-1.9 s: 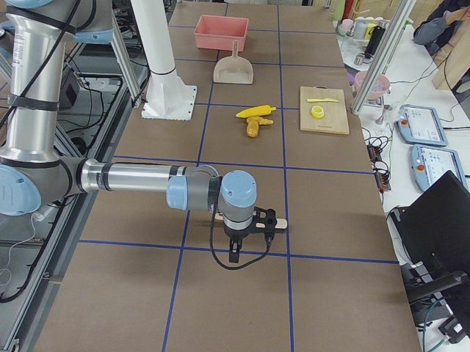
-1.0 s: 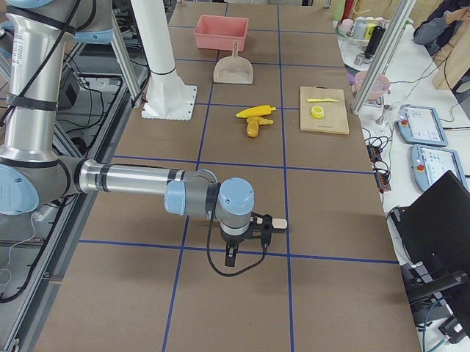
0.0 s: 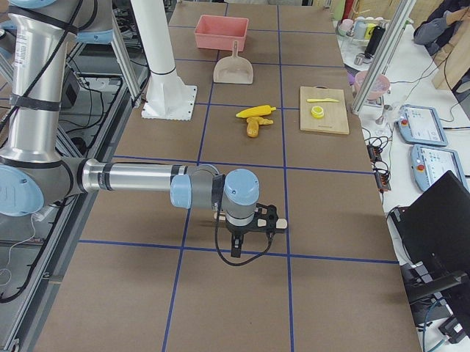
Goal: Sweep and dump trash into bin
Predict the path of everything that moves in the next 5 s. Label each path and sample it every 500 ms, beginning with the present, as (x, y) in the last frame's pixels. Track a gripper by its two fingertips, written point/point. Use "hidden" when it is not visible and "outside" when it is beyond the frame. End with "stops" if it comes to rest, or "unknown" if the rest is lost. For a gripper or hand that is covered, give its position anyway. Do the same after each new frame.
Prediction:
beige hand brush: (256, 223) (256, 223) (256, 223) (256, 223) (256, 223) (258, 221) (262, 218) (267, 206) (268, 200) (268, 194) (270, 194)
robot's left gripper: outside outside outside outside outside outside (273, 4)/(266, 10) (266, 15)/(255, 20) (256, 29)/(242, 34) (249, 36)/(235, 40) (248, 44)/(234, 47)
robot's right gripper: (239, 227)/(237, 253) (240, 215)/(238, 238) (234, 212)/(232, 233) (233, 214)/(233, 234) (235, 217)/(235, 231) (237, 220)/(237, 225) (242, 216)/(243, 222) (247, 205)/(247, 211) (245, 195)/(245, 201) (248, 192)/(248, 198) (252, 192)/(252, 198)

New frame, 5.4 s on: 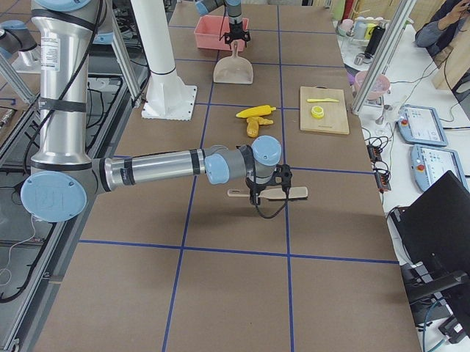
beige hand brush: (272, 194) (277, 185) (276, 170) (261, 139) (258, 136) (256, 133) (257, 131) (255, 129) (252, 125) (253, 120) (253, 114)
beige dustpan: (234, 69) (234, 69) (234, 69) (234, 69) (232, 68) (232, 67) (240, 70) (251, 77) (258, 84) (255, 87) (254, 89)
yellow corn cob: (256, 111) (256, 111) (256, 111) (256, 111) (256, 111) (256, 111) (256, 111) (256, 109) (256, 107) (257, 103) (257, 102)
robot's left gripper: (245, 49)/(231, 51) (241, 53)/(227, 54) (241, 55)/(227, 56) (240, 57)/(228, 57) (233, 57)/(229, 57) (233, 56)/(229, 56) (241, 57)/(236, 57) (256, 64)/(251, 64) (259, 70)/(254, 70) (256, 73)/(251, 73) (255, 76)/(250, 75)
robot's right gripper: (253, 193)/(254, 199) (258, 188)/(259, 195) (254, 163)/(254, 169) (240, 136)/(239, 142) (232, 128)/(232, 134) (237, 137)/(238, 142) (240, 131)/(240, 136) (236, 130)/(236, 135) (234, 126)/(234, 131) (236, 121)/(236, 125) (238, 114)/(238, 119)

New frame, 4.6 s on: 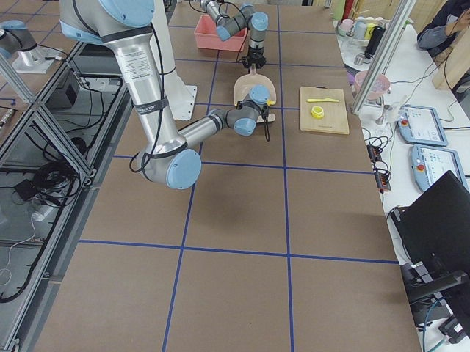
beige hand brush: (253, 118) (253, 112) (252, 105) (251, 96) (250, 89) (249, 83) (248, 76) (264, 79) (280, 85) (293, 107) (288, 133)
beige dustpan: (254, 88) (254, 89) (253, 89) (253, 89) (253, 89) (253, 89) (253, 89) (253, 89) (253, 89) (254, 88) (256, 74)
yellow corn cob: (257, 103) (257, 101) (256, 100) hidden hidden hidden (255, 92) (255, 94) (255, 95) hidden hidden
robot's right gripper: (236, 119)/(236, 124) (238, 113)/(238, 117) (237, 105)/(237, 109) (235, 94)/(235, 98) (234, 87)/(234, 92) (234, 80)/(234, 85) (233, 74)/(233, 78) (239, 70)/(238, 74) (260, 79)/(259, 84) (276, 102)/(275, 107) (270, 133)/(269, 138)

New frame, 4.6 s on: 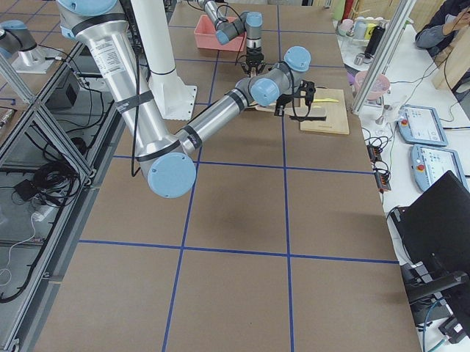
beige hand brush: (297, 112) (285, 139) (273, 167) (261, 194) (260, 197) stops
beige dustpan: (254, 87) (256, 70) (259, 52) (261, 35) (253, 25) (252, 20) (251, 17) (249, 15) (245, 13) (240, 11) (235, 9)
yellow corn cob: hidden hidden hidden (264, 38) (256, 29) (254, 23) (252, 19) (251, 18) (247, 15) (242, 13) (237, 11)
tan ginger root: hidden hidden hidden (258, 36) (256, 25) (252, 19) (249, 16) (247, 15) (243, 14) (237, 12) (232, 10)
yellow-brown potato: hidden hidden hidden (247, 43) (239, 33) (237, 28) (236, 25) (235, 23) (231, 21) (226, 18) (221, 16)
robot's left gripper: (257, 81)/(252, 81) (257, 77)/(252, 77) (263, 49)/(257, 50) (257, 28)/(251, 29) (251, 15)/(246, 17) (247, 7)/(241, 9) (247, 5)/(242, 7) (248, 7)/(243, 9) (243, 6)/(238, 7) (237, 4)/(233, 5) (234, 4)/(229, 5)
robot's right gripper: (277, 109)/(276, 114) (266, 141)/(266, 146) (251, 173)/(252, 178) (240, 191)/(241, 197) (238, 195)/(238, 200) (241, 197)/(241, 202) (241, 194)/(240, 199) (242, 196)/(242, 201) (245, 195)/(245, 200) (246, 189)/(246, 203) (251, 182)/(252, 199)

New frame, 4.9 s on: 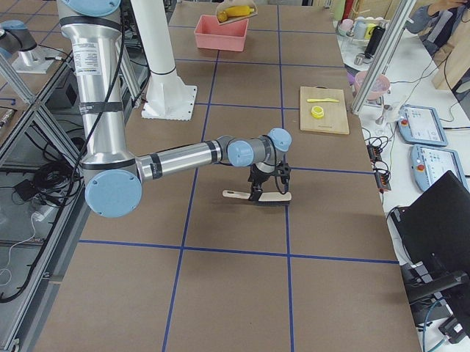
beige dustpan: (236, 10) (233, 9) (231, 9) (228, 7) (225, 7) (224, 8) (222, 8) (219, 9) (216, 9) (213, 8) (211, 8)
yellow corn cob: (237, 11) (235, 11) (233, 12) (230, 10) (228, 10) (226, 11) (224, 12) (221, 13) (218, 17) (216, 26) (216, 32)
tan ginger root: (232, 10) (230, 11) (228, 11) (225, 10) (222, 10) (220, 12) (218, 12) (216, 11) (218, 15) (226, 27) (230, 33)
yellow-brown potato: (222, 16) (220, 16) (218, 15) (215, 14) (213, 13) (212, 14) (210, 14) (208, 15) (207, 15) hidden hidden
robot's left gripper: (234, 4)/(230, 5) (232, 4)/(227, 5) (228, 4)/(224, 5) (225, 3)/(220, 4) (222, 3)/(217, 4) (220, 2)/(216, 3) (216, 1)/(212, 2) (211, 1)/(207, 1) outside outside outside
robot's right gripper: (249, 183)/(250, 200) (264, 185)/(265, 204) (263, 216)/(264, 240) (253, 231)/(253, 257) (252, 233)/(252, 259) (255, 234)/(255, 260) (253, 236)/(255, 263) (249, 238)/(249, 264) (249, 235)/(250, 261) (249, 233)/(249, 259) (251, 229)/(250, 255)

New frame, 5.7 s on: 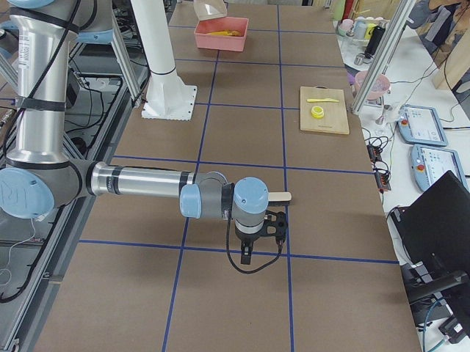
beige dustpan: (210, 7) (214, 4) (217, 2) (228, 1) (244, 1) (254, 7) (257, 23) (259, 39) (261, 53) (261, 63) (261, 73)
robot's left gripper: outside outside outside outside outside outside (262, 3)/(257, 4) (264, 30)/(259, 30) (262, 48)/(257, 48) (262, 56)/(257, 55) (264, 62)/(259, 61)

